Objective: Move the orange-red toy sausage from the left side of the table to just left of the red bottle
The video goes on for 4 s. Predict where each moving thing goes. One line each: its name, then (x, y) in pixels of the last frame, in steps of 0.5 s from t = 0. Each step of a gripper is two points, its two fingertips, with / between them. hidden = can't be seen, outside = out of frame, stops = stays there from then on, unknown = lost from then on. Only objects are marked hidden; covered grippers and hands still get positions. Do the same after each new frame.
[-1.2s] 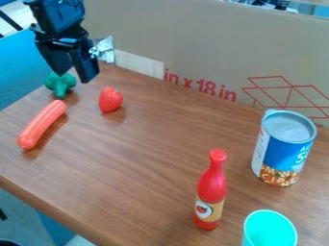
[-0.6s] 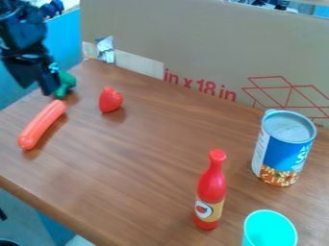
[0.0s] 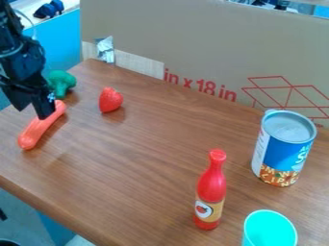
orange-red toy sausage: (41, 124) (41, 124) (49, 121) (96, 136) (137, 159) (147, 174) (146, 184) (145, 187) (145, 187)
black robot gripper: (20, 110)/(45, 118) (23, 129)/(47, 135) (34, 126)/(54, 134) (82, 140)/(100, 151) (124, 164)/(141, 175) (134, 178)/(151, 190) (129, 172)/(149, 184) (111, 131)/(137, 141) (75, 93)/(102, 105)

